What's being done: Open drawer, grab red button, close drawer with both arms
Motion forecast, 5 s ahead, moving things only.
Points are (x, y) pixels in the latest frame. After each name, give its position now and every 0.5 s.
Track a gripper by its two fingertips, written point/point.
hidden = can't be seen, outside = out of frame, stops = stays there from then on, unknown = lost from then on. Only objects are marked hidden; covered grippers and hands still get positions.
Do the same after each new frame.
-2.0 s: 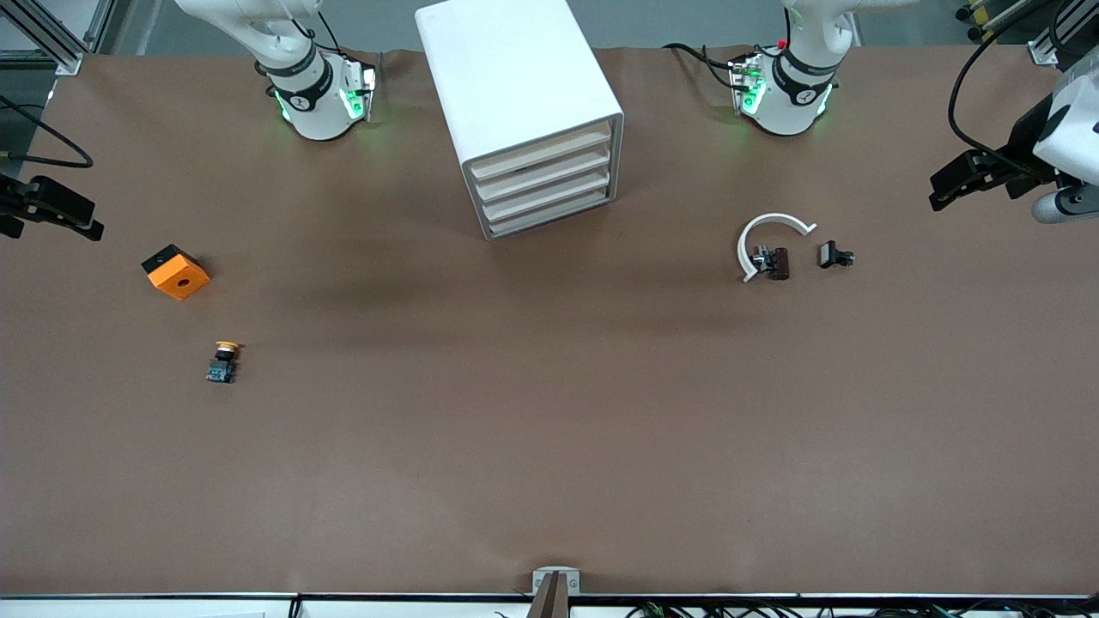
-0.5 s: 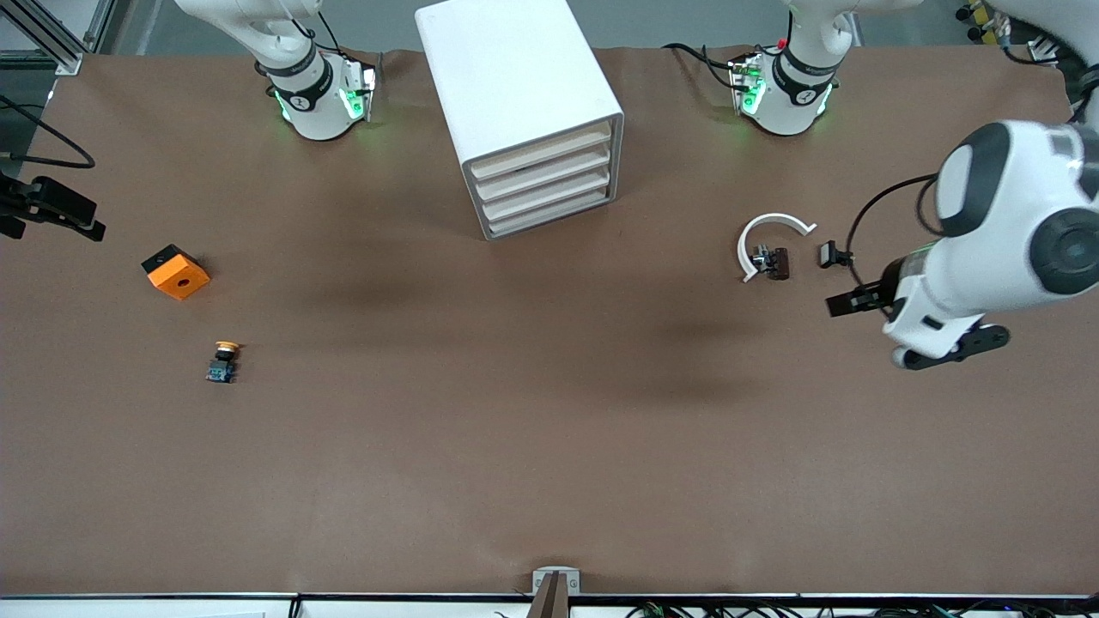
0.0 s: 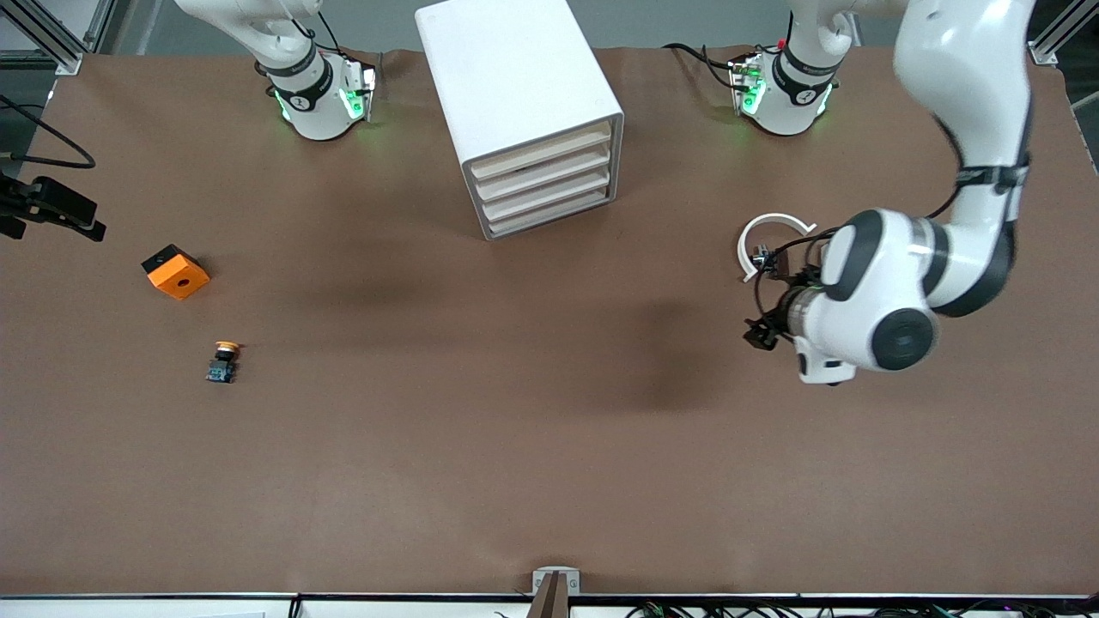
white drawer: (524, 103) (524, 103) (524, 103) (524, 103) (524, 103) (524, 103) (527, 112) (545, 159) (555, 186) (563, 211) (563, 211)
red push button: hidden hidden hidden hidden hidden hidden hidden (558, 187) (567, 213) (575, 240) (575, 240)
robot's left gripper: (751, 322)/(785, 282) (693, 306)/(704, 261) (632, 273)/(629, 231) (599, 236)/(589, 202) (576, 185)/(572, 164) (570, 171)/(566, 157) (572, 174)/(571, 169) (591, 209)/(589, 204) (611, 243)/(609, 238) (629, 262)/(624, 251) (669, 306)/(653, 269)
robot's right gripper: (25, 232)/(100, 234) (25, 232)/(100, 234) (28, 233)/(103, 234) (55, 232)/(129, 233) (183, 192)/(250, 209) (300, 177)/(359, 206) (395, 170)/(443, 206) (485, 183)/(523, 222) (518, 206)/(551, 244) (532, 219)/(564, 256) (533, 230)/(562, 268)

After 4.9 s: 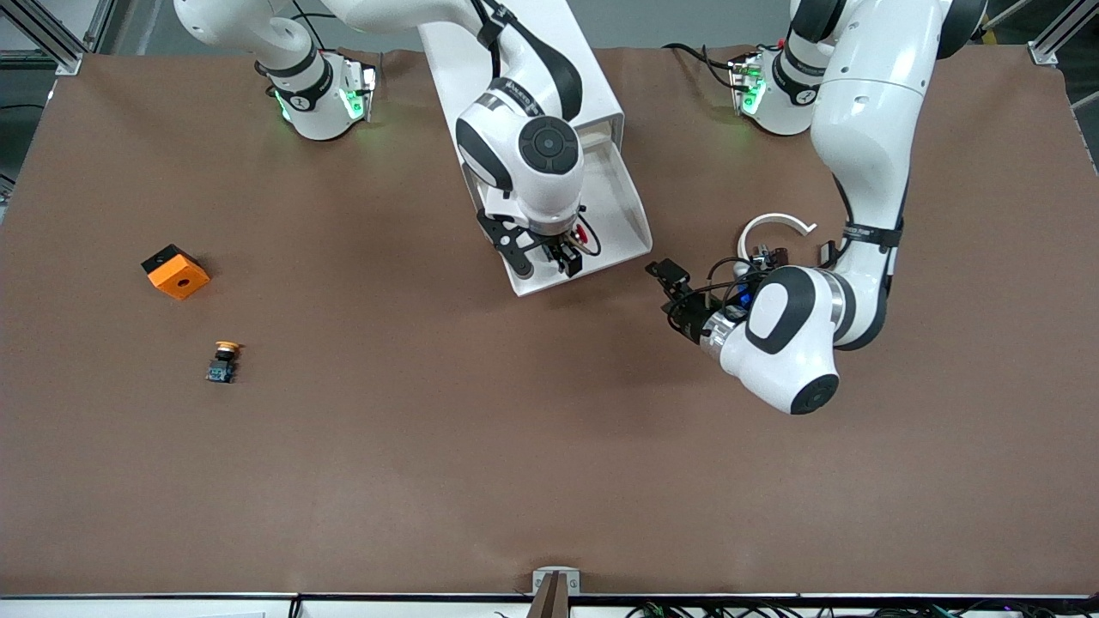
red push button: (575, 240) (575, 240) (575, 240) (553, 243) (412, 234) (282, 269) (234, 320) (250, 336) (266, 352) (274, 361) (273, 362)
robot's left gripper: (662, 301)/(648, 266) (718, 340)/(716, 286) (796, 349)/(810, 291) (854, 339)/(881, 282) (861, 332)/(897, 280) (887, 316)/(932, 271) (895, 309)/(945, 269) (875, 311)/(931, 284) (740, 317)/(794, 305) (641, 324)/(688, 312) (591, 301)/(635, 285)
robot's right gripper: (533, 229)/(562, 266) (534, 236)/(559, 270) (542, 247)/(554, 263) (525, 252)/(537, 270) (394, 241)/(415, 256) (233, 293)/(259, 296) (211, 363)/(234, 365) (250, 374)/(270, 375) (257, 379)/(277, 380) (244, 379)/(283, 381) (226, 365)/(274, 367)

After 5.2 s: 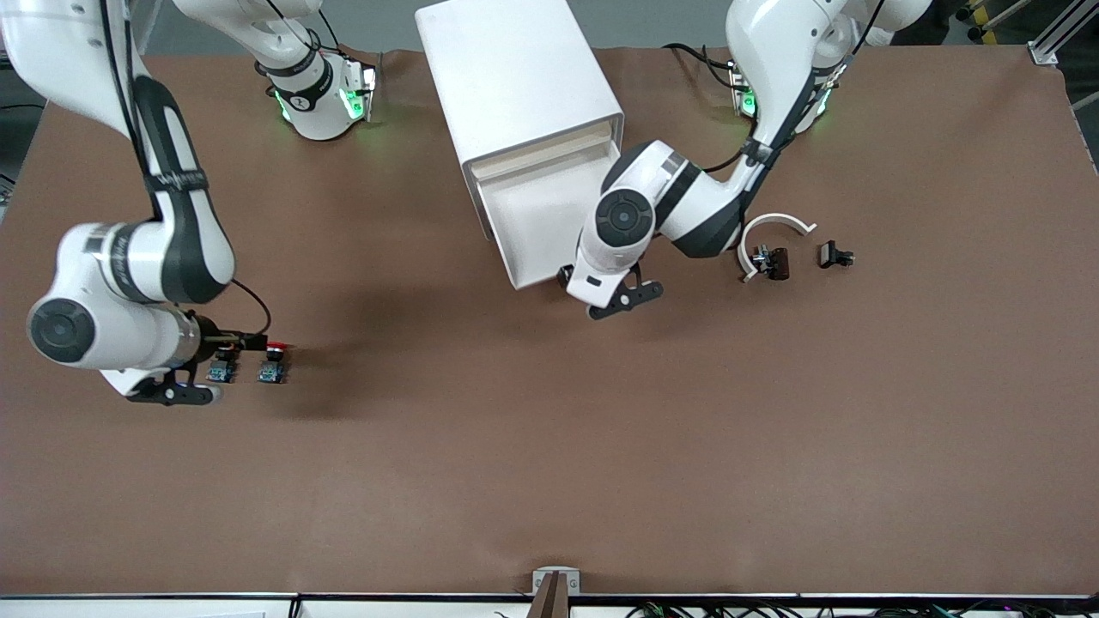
white drawer: (560, 204) (546, 165) (532, 125) (524, 103) stops
robot's left gripper: (574, 280)/(617, 263) (550, 229)/(592, 213) (533, 198)/(574, 182) (535, 205)/(576, 186) (602, 300)/(641, 272) (704, 362)/(741, 325) (833, 352)/(874, 311) (917, 306)/(968, 267) (943, 239)/(1013, 217) (924, 173)/(997, 162) (916, 169)/(990, 159)
robot's right gripper: (209, 341)/(259, 344) (161, 294)/(219, 297) (102, 253)/(166, 256) (35, 243)/(105, 246) stops

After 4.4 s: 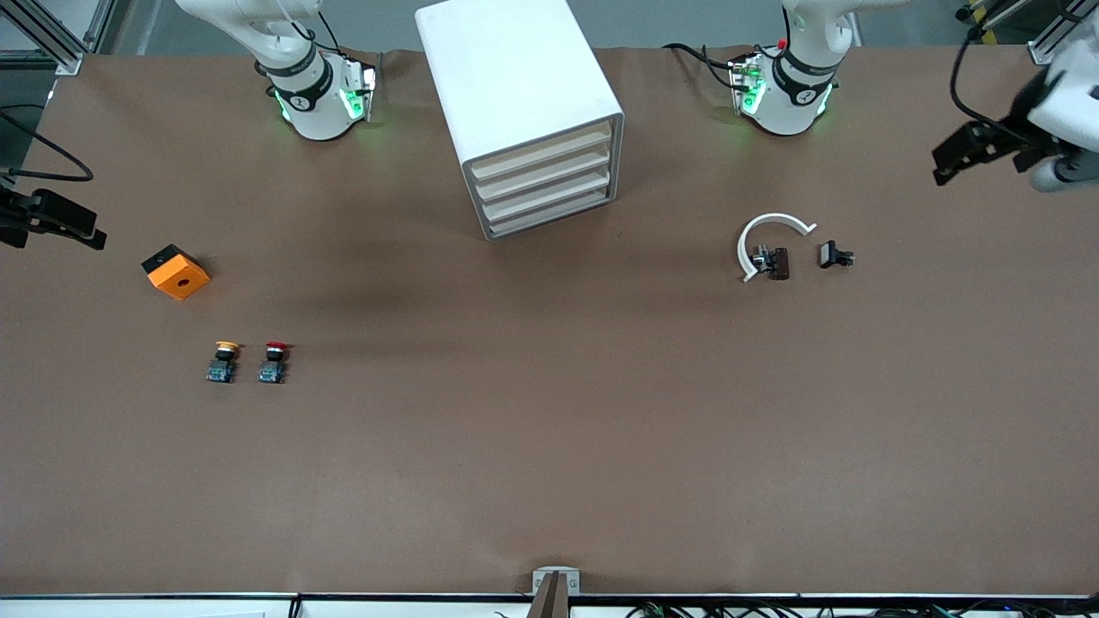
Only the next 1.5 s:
robot's left gripper: (936, 180)/(1009, 168) (912, 168)/(985, 159) (931, 178)/(1004, 168) (955, 184)/(1027, 171)

